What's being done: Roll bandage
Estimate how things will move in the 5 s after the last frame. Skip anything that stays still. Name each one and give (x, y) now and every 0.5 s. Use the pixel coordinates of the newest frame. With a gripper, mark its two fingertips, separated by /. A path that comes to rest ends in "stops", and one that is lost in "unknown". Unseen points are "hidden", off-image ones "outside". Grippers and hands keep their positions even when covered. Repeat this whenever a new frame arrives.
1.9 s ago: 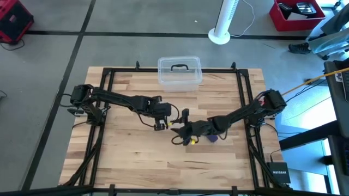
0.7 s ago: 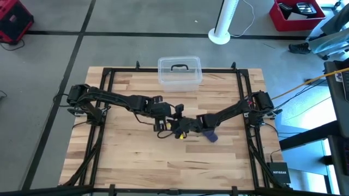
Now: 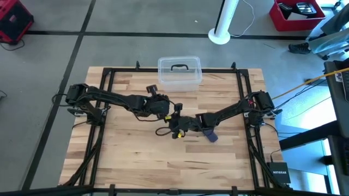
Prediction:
blue bandage roll: (210, 134) (210, 134) (210, 134) (210, 134) (210, 134) (209, 133) (209, 133) (208, 132) (206, 131) (205, 129) (203, 129)
robot's left gripper: (163, 95)/(163, 95) (162, 111)/(162, 111) (171, 113)/(171, 113) stops
robot's right gripper: (164, 119)/(164, 119) (172, 122)/(172, 122) (171, 125)/(171, 125) (172, 129)/(172, 122) (183, 132)/(183, 123) (208, 137)/(211, 130) (213, 142)/(217, 135) (212, 142)/(216, 136) (212, 140)/(217, 133) (205, 138)/(211, 130) (206, 136)/(209, 131)

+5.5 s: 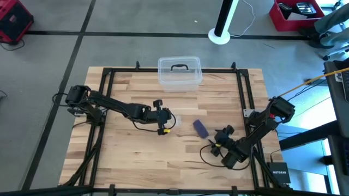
blue bandage roll: (201, 129) (202, 128) (201, 129) (199, 129) (191, 126) (183, 123) (179, 120) (177, 117) hidden hidden hidden
clear plastic bag: (173, 121) (173, 121) (173, 121) (173, 121) (174, 119) (176, 117) (176, 115) (175, 112) (174, 117) (174, 124) (176, 132)
robot's left gripper: (170, 116)/(170, 116) (170, 116)/(170, 116) (170, 116)/(170, 116) (170, 116)/(170, 116) (174, 116)/(174, 116) (174, 116)/(174, 116) (176, 116)/(176, 117) (178, 119)/(178, 119) (180, 125)/(180, 125) (176, 122)/(176, 122) (175, 123)/(175, 123)
robot's right gripper: (209, 139)/(215, 130) (201, 133)/(208, 124) (200, 137)/(207, 128) (202, 135)/(204, 132) (189, 132)/(190, 130) (185, 128)/(186, 125) (185, 123)/(186, 121) (179, 120)/(180, 117) (175, 122)/(176, 119) (176, 133)/(179, 122) (191, 134)/(192, 122)

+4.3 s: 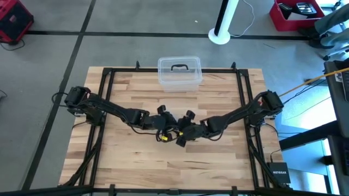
blue bandage roll: hidden hidden (179, 139) (180, 138) (181, 137) (182, 136) (184, 134) stops
clear plastic bag: (173, 121) (175, 129) (177, 136) (179, 139) (181, 137) (182, 136) (183, 135) (183, 131) stops
robot's left gripper: (177, 123)/(177, 123) (176, 123)/(176, 123) (177, 131)/(178, 132) (178, 132)/(178, 132) (176, 132)/(176, 132) (176, 132)/(177, 132) (176, 124)/(177, 128) (161, 120)/(162, 127) (164, 123)/(164, 128) (165, 121)/(166, 126) (168, 122)/(169, 126)
robot's right gripper: (172, 130)/(175, 123) (187, 135)/(189, 122) (188, 140)/(188, 130) (186, 139)/(186, 132) (186, 135)/(186, 135) (190, 135)/(190, 135) (190, 134)/(190, 134) (190, 129)/(190, 129) stops

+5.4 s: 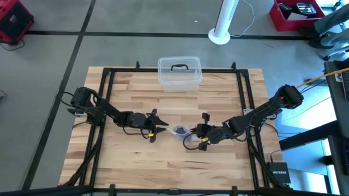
blue bandage roll: (183, 132) (183, 132) (183, 132) (183, 133) (185, 136) (186, 137) (186, 136) (188, 135) (189, 134) stops
clear plastic bag: (181, 133) (182, 134) (183, 134) (183, 134) (184, 136) (186, 137) (187, 136) (188, 135) (189, 134) stops
robot's left gripper: (169, 126)/(169, 129) (168, 126)/(168, 129) (168, 127)/(168, 128) (169, 129)/(169, 129) (170, 132)/(170, 132) (170, 132)/(170, 132) (169, 131)/(169, 131) (170, 129)/(170, 130) (174, 125)/(174, 129) (175, 123)/(175, 123) (172, 116)/(172, 116)
robot's right gripper: (190, 130)/(190, 130) (190, 130)/(190, 130) (190, 130)/(190, 130) (194, 130)/(194, 125) (171, 133)/(170, 127) (169, 133)/(168, 128) (171, 130)/(171, 129) (176, 127)/(176, 126) (176, 127)/(176, 126) (176, 127)/(176, 125) (182, 125)/(182, 124)

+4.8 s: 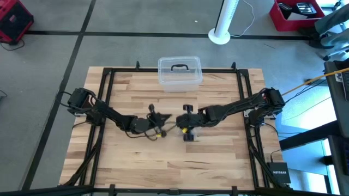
blue bandage roll: (190, 132) (190, 133) (188, 133) (186, 132) (185, 133) (184, 136) (182, 137) (181, 137) (181, 136) (179, 134) (175, 133)
clear plastic bag: (190, 133) (191, 133) (189, 133) (187, 132) (186, 133) (184, 136) (182, 136) (180, 136) (180, 136) (179, 134) (175, 133)
robot's left gripper: (172, 115)/(172, 115) (174, 124)/(174, 124) (175, 122)/(176, 127) (177, 125)/(177, 128) (177, 127)/(177, 127) (176, 125)/(176, 125) (177, 123)/(177, 126) (178, 123)/(179, 127) (179, 123)/(179, 123) (181, 118)/(181, 118) (180, 122)/(180, 122)
robot's right gripper: (178, 125)/(178, 124) (181, 124)/(181, 122) (178, 124)/(178, 123) (174, 125)/(174, 124) (176, 126)/(176, 125) (184, 127)/(184, 126) (181, 127)/(181, 126) (181, 126)/(181, 125) (181, 126)/(181, 125) (182, 127)/(182, 126) (190, 125)/(190, 124)

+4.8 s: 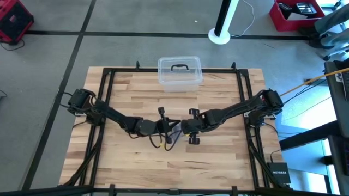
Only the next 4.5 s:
blue bandage roll: (176, 133) (175, 134) (174, 134) (175, 135) (175, 136) (176, 136) (176, 137) (177, 138) (178, 142) (177, 143)
clear plastic bag: (176, 133) (175, 134) (174, 134) (175, 135) (175, 135) (176, 135) (176, 136) (177, 137) (178, 140) (177, 142)
robot's right gripper: (187, 128)/(187, 127) (187, 122)/(187, 118) (187, 122)/(187, 117) (183, 126)/(183, 121) (182, 124)/(182, 124) (180, 126)/(180, 125) (183, 125)/(183, 120) (181, 127)/(181, 123) (180, 127)/(180, 126) (180, 127)/(180, 127)

